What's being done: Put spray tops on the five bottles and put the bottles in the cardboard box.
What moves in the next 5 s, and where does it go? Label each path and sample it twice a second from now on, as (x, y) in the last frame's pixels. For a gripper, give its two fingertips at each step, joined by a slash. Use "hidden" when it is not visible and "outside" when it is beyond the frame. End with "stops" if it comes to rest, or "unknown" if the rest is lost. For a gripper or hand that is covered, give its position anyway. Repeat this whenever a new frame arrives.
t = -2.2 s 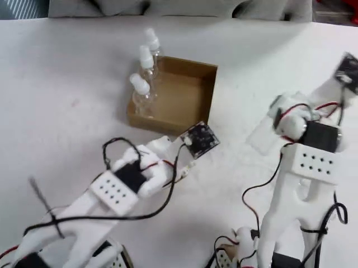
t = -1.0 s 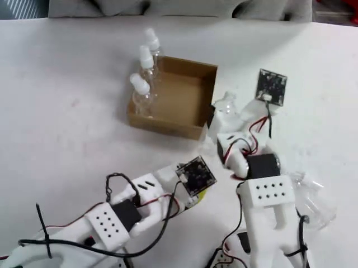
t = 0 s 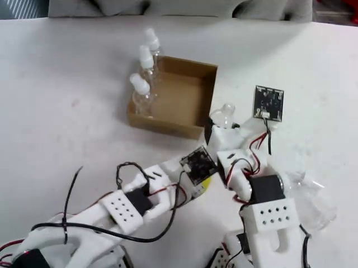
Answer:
clear plastic bottle: (218, 129) (227, 128) (236, 127) (238, 135) (223, 144) (212, 149) (211, 149) (208, 149) (204, 150) stops
white spray top with tube: hidden hidden (197, 140) (172, 107) (159, 60) (183, 54) (190, 77) (181, 82) (172, 77) (170, 78) (179, 88)
left gripper: (204, 166)/(211, 173) (198, 154)/(207, 161) (193, 143)/(203, 148) (162, 99)/(180, 102) (143, 48)/(168, 47) (167, 39)/(193, 39) (175, 63)/(200, 65) (164, 67)/(188, 65) (153, 62)/(176, 58) (153, 65)/(175, 60) (165, 77)/(187, 75)
right gripper: (209, 118)/(234, 122) (220, 117)/(244, 123) (230, 115)/(254, 124) (229, 128)/(254, 130) (211, 138)/(236, 136) (199, 144)/(224, 138) (197, 144)/(222, 138) (192, 146)/(218, 139) (188, 148)/(214, 140) stops

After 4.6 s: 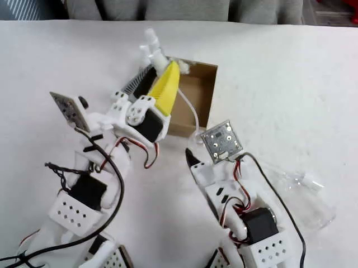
white spray top with tube: (170, 79) (181, 91) (193, 104) (200, 116) (197, 128) (197, 133) (200, 131) stops
left gripper: (153, 65)/(176, 61) (168, 80)/(189, 78) (183, 96)/(203, 97) (193, 108)/(212, 113) (197, 112)/(217, 132) (184, 113)/(214, 137) (176, 116)/(192, 126) (183, 117)/(187, 118) (185, 117)/(189, 118) (181, 119)/(185, 120) (177, 120)/(181, 121)

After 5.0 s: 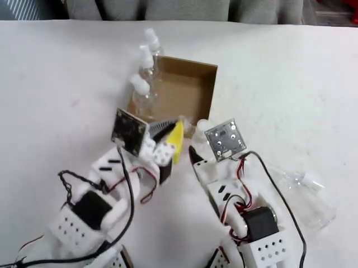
clear plastic bottle: (206, 149) (206, 149) (205, 149) (206, 149) (207, 147) (208, 145) (215, 129) (217, 90) (210, 65) (200, 58) (195, 59)
white spray top with tube: (202, 131) (202, 131) (202, 131) (202, 131) (204, 126) (206, 122) (218, 108) (230, 79) (222, 47) (208, 38) (201, 40)
left gripper: (177, 120)/(181, 121) (186, 127)/(190, 128) (195, 133)/(198, 135) (200, 138)/(204, 141) (192, 137)/(195, 140) (183, 136)/(186, 139) (149, 145)/(152, 146) (129, 141)/(133, 142) (126, 139)/(130, 140) stops
right gripper: (190, 146)/(216, 139) (190, 146)/(216, 139) (190, 147)/(216, 140) (190, 147)/(216, 140) (193, 145)/(218, 138) (196, 143)/(221, 137) (203, 125)/(230, 122) (208, 87)/(239, 86) (201, 58)/(230, 57) (190, 53)/(216, 51) (184, 56)/(209, 53)

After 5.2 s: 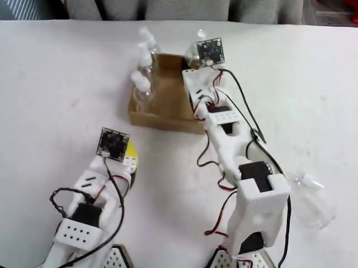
clear plastic bottle: (195, 60) (198, 58) (200, 60) (201, 61) (200, 60) (201, 62) (204, 63) stops
white spray top with tube: (200, 41) (203, 38) (205, 41) (206, 42) (205, 41) (207, 42) (210, 43) stops
right gripper: (183, 58)/(208, 55) (187, 56)/(212, 53) (189, 58)/(214, 54) (190, 60)/(214, 56) (189, 59)/(214, 55) (189, 60)/(214, 56) (192, 64)/(223, 63) (192, 65)/(226, 65) (193, 66)/(227, 65) (193, 68)/(229, 66) (194, 69)/(230, 66)

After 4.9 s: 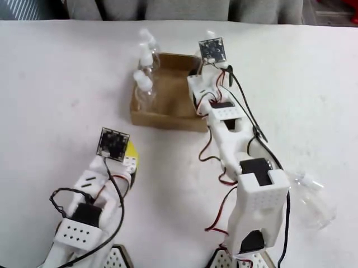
right gripper: (194, 69)/(230, 66) (194, 65)/(232, 62) (195, 63)/(233, 62) (194, 59)/(234, 58) (195, 55)/(236, 54) (197, 58)/(243, 55) (231, 85)/(277, 84) (271, 137)/(312, 136) (291, 200)/(326, 187) (300, 201)/(329, 189) (297, 203)/(324, 189)

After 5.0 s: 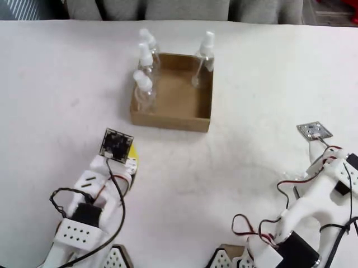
clear plastic bottle: (309, 204) (309, 204) (299, 204) (297, 202) (277, 194) (257, 187) (237, 179) stops
right gripper: (297, 203)/(324, 189) (299, 204)/(321, 191) (285, 204)/(309, 192) (283, 203)/(307, 191) (267, 184)/(292, 176) (250, 165)/(278, 161) (234, 146)/(263, 146) (252, 158)/(279, 160) (273, 169)/(299, 173) (302, 176)/(324, 184) (304, 176)/(321, 181)

